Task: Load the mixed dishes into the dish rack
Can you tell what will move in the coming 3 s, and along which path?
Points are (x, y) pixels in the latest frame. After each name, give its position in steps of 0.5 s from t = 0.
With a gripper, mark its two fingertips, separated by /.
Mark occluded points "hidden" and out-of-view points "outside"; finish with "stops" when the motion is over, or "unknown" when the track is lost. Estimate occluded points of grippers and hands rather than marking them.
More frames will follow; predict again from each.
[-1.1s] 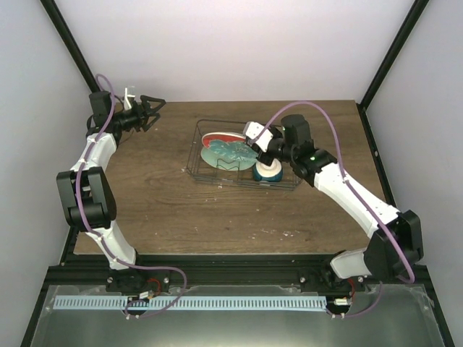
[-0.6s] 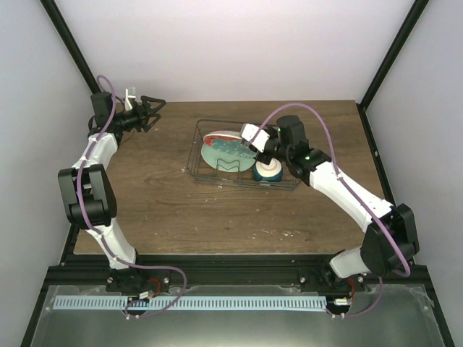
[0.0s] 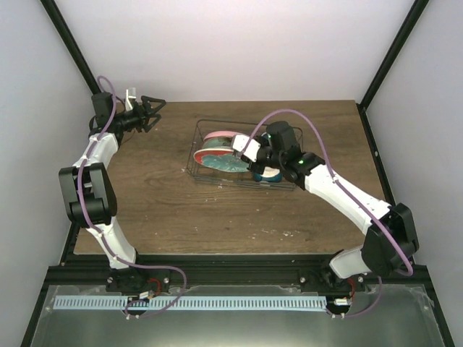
red and teal plate: (223, 160) (223, 166) (225, 172) stops
robot's left gripper: (160, 115)/(165, 102) (161, 115)/(165, 102) (161, 116)/(166, 103) (161, 117)/(166, 103) (161, 116)/(166, 103) (160, 124)/(167, 110) (154, 135)/(168, 122)
robot's right gripper: (236, 153)/(237, 149) (233, 159)/(234, 156) (233, 168)/(234, 164) (225, 172)/(230, 153) (226, 144)/(245, 118) (272, 94)/(300, 89) (324, 113)/(348, 121)

